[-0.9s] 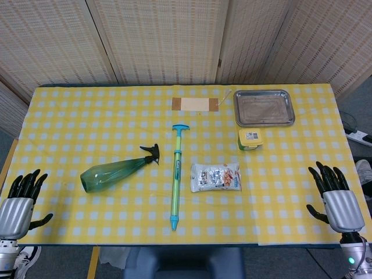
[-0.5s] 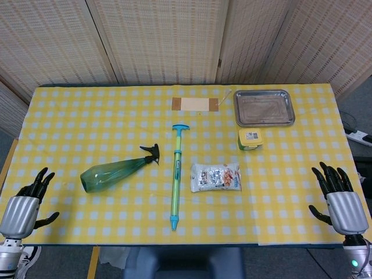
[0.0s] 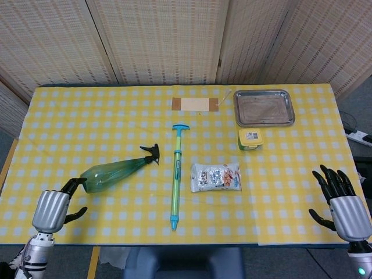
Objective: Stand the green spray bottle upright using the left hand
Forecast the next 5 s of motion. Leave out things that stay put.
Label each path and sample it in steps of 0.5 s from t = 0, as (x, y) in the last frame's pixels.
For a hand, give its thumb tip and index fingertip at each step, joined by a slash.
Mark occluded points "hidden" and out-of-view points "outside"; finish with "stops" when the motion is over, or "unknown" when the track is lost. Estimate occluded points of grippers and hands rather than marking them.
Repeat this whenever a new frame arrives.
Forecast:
green spray bottle: (116, 171) (116, 171) (116, 171) (116, 171) (116, 171) (116, 171) (116, 171) (114, 171) (113, 171) (110, 161) (112, 142)
left hand: (87, 208)/(87, 179) (108, 188)/(109, 163) (130, 182)/(131, 156) (141, 176)/(142, 151) (146, 172)/(148, 146) (147, 169)/(149, 144) (145, 167)/(147, 144) (143, 164)/(145, 145) (142, 162)/(143, 143) (134, 148)/(130, 131) (105, 126)/(90, 112)
right hand: (309, 210)/(313, 171) (310, 208)/(315, 169) (317, 204)/(324, 163) (321, 199)/(330, 159) (325, 197)/(336, 156) (328, 196)/(340, 155) stops

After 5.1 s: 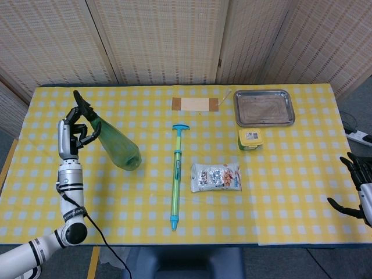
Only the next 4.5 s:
green spray bottle: (112, 138) (86, 144) (87, 153) (93, 157) (96, 159) (96, 159) (92, 158) stops
left hand: (99, 122)/(82, 108) (74, 133)/(55, 117) (83, 147)/(66, 133) (88, 151)/(73, 137) (92, 153)/(77, 139) (94, 159)/(76, 140) (74, 168)/(70, 146) (44, 176)/(48, 153) (53, 194)/(45, 165) (72, 210)/(56, 171)
right hand: (327, 198)/(340, 157) (324, 201)/(336, 159) (321, 202)/(331, 161) (322, 203)/(332, 162) (323, 204)/(333, 163) (324, 204)/(335, 164) (323, 205)/(335, 164) (321, 206)/(332, 165) (318, 205)/(327, 165) (316, 206)/(323, 166)

